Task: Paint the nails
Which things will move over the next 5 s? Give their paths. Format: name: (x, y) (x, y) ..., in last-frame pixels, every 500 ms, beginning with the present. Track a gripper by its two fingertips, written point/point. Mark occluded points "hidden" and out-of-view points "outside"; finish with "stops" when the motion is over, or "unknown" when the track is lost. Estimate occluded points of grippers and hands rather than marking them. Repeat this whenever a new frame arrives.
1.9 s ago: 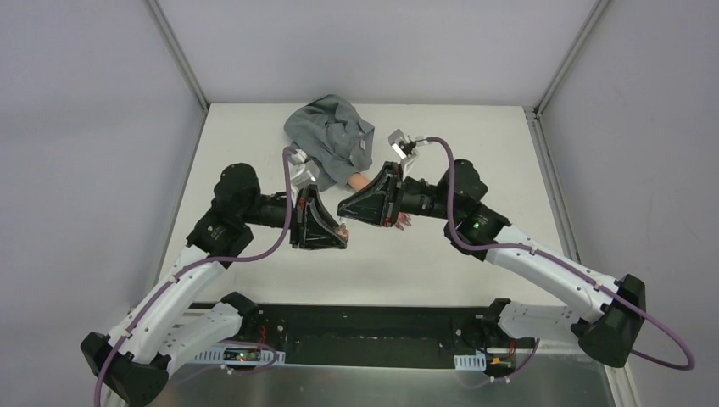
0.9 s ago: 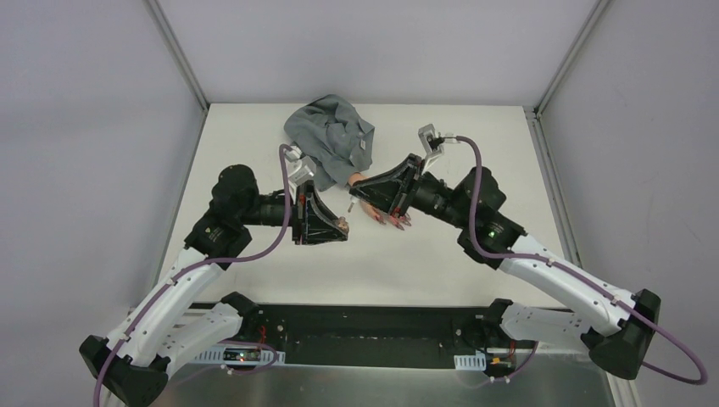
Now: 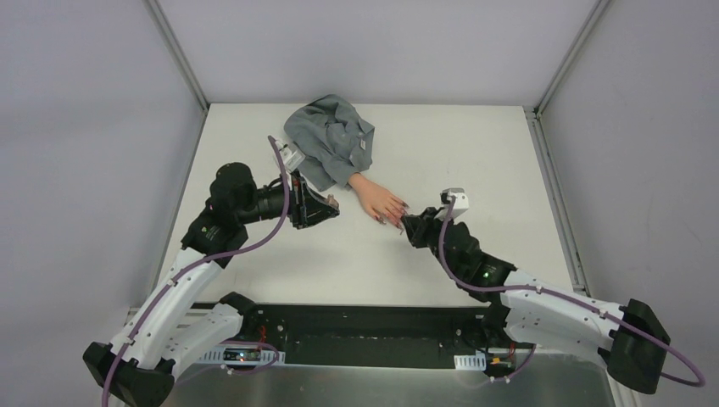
robot's left gripper: (337, 204)/(339, 208) (332, 199)/(335, 202) (324, 196)/(328, 198) stops

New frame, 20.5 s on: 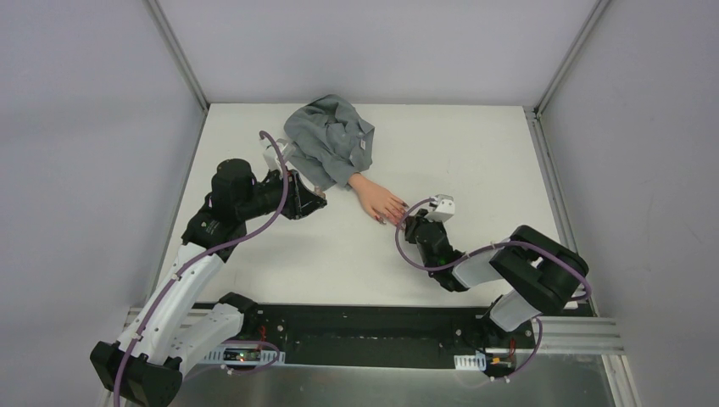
nail polish bottle: (320, 193) (318, 192) (314, 187) (326, 185) (365, 229) (365, 242) stops
white polish brush cap: (406, 223) (409, 215) (424, 210) (425, 213) (407, 208) (388, 219) (379, 224) stops
robot's left gripper: (322, 196)/(326, 198) (321, 195)/(325, 197) (314, 189)/(318, 191) (328, 174)/(332, 176) (369, 234)/(370, 238) (369, 247)/(368, 252) stops
robot's right gripper: (409, 216)/(412, 217) (411, 211)/(413, 211) (427, 201)/(430, 201) (427, 204)/(430, 204) (405, 196)/(406, 195) (385, 206)/(385, 205) (374, 211)/(374, 210) stops

